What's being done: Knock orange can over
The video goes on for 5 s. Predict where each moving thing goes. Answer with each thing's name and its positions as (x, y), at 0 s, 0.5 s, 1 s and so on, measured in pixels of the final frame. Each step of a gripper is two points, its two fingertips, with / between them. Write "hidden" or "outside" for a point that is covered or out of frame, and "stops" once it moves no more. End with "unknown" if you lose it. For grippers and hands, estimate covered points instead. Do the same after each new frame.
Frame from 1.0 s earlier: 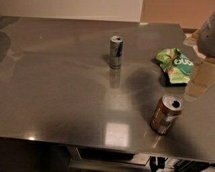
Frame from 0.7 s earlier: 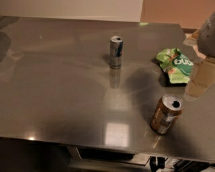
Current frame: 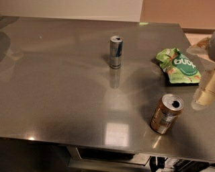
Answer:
orange soda can: (167, 114) (167, 114) (167, 114) (167, 114) (167, 114) (166, 115) (164, 109) (160, 100) (153, 89) (148, 88) (146, 88)
robot gripper: (188, 51)/(196, 107) (185, 63)/(195, 123) (178, 77)/(187, 137) (173, 82)/(180, 137) (168, 86)/(172, 137) (162, 94)/(163, 131) (157, 92)/(157, 117) (153, 83)/(153, 106) (145, 74)/(145, 96) (141, 75)/(142, 96) (140, 76)/(141, 98)

